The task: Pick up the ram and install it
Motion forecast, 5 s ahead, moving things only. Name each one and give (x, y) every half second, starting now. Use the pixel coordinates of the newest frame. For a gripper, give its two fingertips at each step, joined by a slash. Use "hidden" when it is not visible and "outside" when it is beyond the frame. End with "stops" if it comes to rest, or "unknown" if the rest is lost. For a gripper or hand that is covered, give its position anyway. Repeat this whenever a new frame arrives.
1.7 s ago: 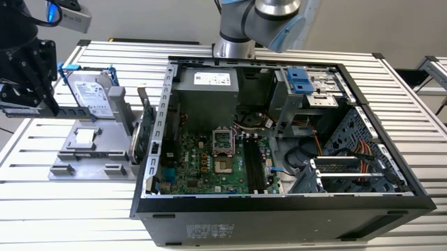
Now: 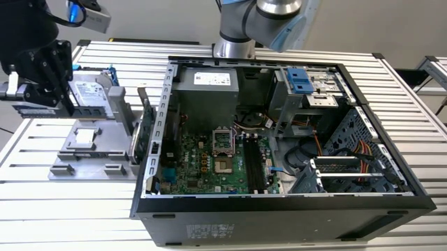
RAM stick: (61, 112) (64, 111) (67, 110) (71, 111) (76, 111) (81, 111) (86, 111) (91, 111) (96, 111) (101, 111) (107, 111)
gripper: (67, 112)/(67, 112) (68, 111)/(68, 111) (72, 110)/(72, 110) (77, 110)/(77, 110) (82, 111)/(82, 111) (87, 111)/(87, 111) (92, 111)/(92, 111) (98, 111)/(98, 111) (103, 111)/(103, 111) (108, 111)/(108, 111) (114, 111)/(114, 111)

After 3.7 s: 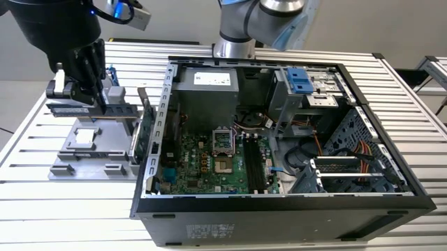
RAM stick: (93, 111) (98, 111) (104, 111) (109, 111) (114, 111) (119, 111) (123, 111) (127, 111) (131, 111) stops
gripper: (100, 111)/(100, 111) (105, 111)/(105, 111) (111, 111)/(111, 111) (116, 111)/(116, 111) (121, 111)/(121, 111) (126, 111)/(126, 111) (131, 111)/(131, 111) (135, 111)/(135, 111) (138, 111)/(138, 111) stops

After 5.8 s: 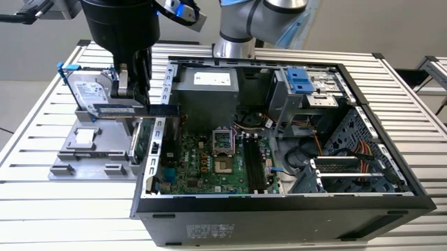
RAM stick: (137, 111) (139, 111) (142, 111) (145, 111) (147, 111) (150, 111) (154, 111) (157, 111) (161, 111) (165, 111) (169, 111)
gripper: (145, 111)/(145, 111) (148, 111)/(148, 111) (150, 111)/(150, 111) (152, 111)/(152, 111) (154, 111)/(154, 111) (157, 111)/(157, 111) (160, 111)/(160, 111) (164, 111)/(164, 111) (167, 111)/(167, 111) (171, 111)/(171, 111) (175, 111)/(175, 111)

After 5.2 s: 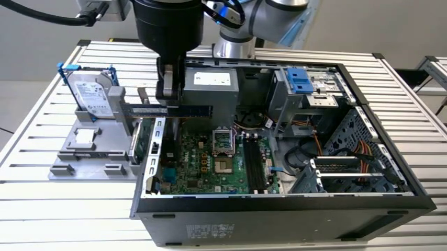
RAM stick: (170, 111) (173, 111) (176, 111) (179, 111) (182, 112) (186, 112) (190, 112) (193, 112) (198, 111) (201, 111) (205, 111)
gripper: (176, 111)/(176, 111) (179, 111)/(179, 111) (182, 111)/(182, 111) (185, 111)/(185, 111) (188, 111)/(188, 111) (191, 112)/(191, 112) (195, 112)/(195, 112) (200, 112)/(200, 112) (204, 112)/(204, 112) (208, 112)/(208, 112) (212, 112)/(212, 112)

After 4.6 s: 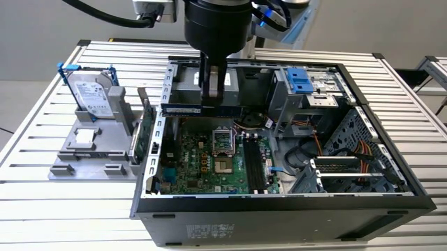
RAM stick: (202, 111) (206, 111) (210, 111) (213, 111) (217, 111) (220, 111) (223, 111) (227, 111) (231, 111) (234, 111) (239, 111)
gripper: (208, 112)/(208, 112) (212, 112)/(212, 112) (216, 112)/(216, 112) (220, 112)/(220, 112) (223, 112)/(223, 112) (226, 112)/(226, 112) (230, 112)/(230, 112) (233, 112)/(233, 112) (237, 112)/(237, 112) (241, 112)/(241, 112) (244, 112)/(244, 112)

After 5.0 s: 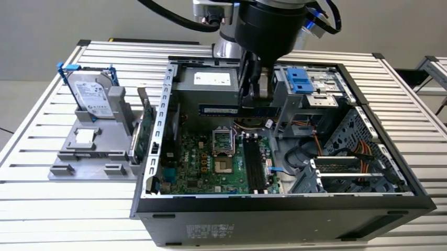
RAM stick: (239, 111) (243, 111) (247, 110) (251, 109) (254, 109) (257, 109) (260, 109) (264, 108) stops
gripper: (244, 112)/(244, 112) (248, 112)/(248, 112) (252, 111)/(252, 111) (257, 110)/(257, 110) (260, 110)/(260, 110) (264, 109)/(264, 109) (267, 109)/(267, 109) stops

